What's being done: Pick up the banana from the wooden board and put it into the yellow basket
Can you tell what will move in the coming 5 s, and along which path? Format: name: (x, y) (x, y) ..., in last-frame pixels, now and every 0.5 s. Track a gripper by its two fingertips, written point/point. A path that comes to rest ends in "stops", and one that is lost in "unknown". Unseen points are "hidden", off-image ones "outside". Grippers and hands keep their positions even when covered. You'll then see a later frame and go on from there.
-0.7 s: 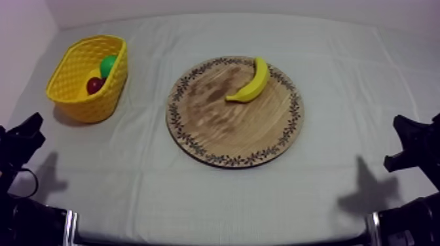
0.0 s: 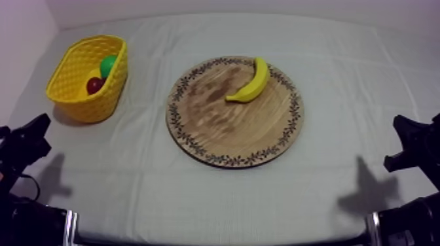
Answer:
robot's left gripper: (50, 120)/(50, 120) (59, 118)/(59, 118) (61, 95)/(61, 95) (114, 44)/(114, 44) (198, 18)/(198, 18) (254, 31)/(254, 31) (241, 31)/(264, 50) (236, 34)/(268, 61) (243, 62)/(271, 88) (239, 73)/(265, 94) (249, 79)/(259, 87)

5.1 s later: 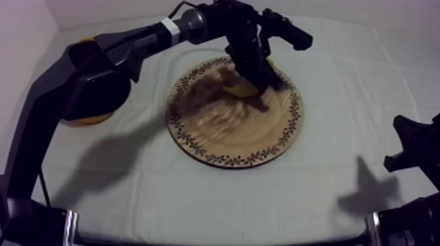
yellow banana: (254, 83) (252, 66) (228, 43) (174, 29) (110, 29) (84, 42) (82, 60) (83, 76) (82, 81) (84, 84) (85, 84)
robot's left gripper: (249, 79)/(259, 87) (248, 62)/(258, 69) (241, 32)/(254, 39) (177, 24)/(189, 28) (108, 25)/(119, 25) (78, 34)/(90, 33) (85, 59)/(96, 59) (81, 71)/(102, 70) (67, 57)/(101, 56) (51, 55)/(79, 55) (39, 94)/(54, 93)

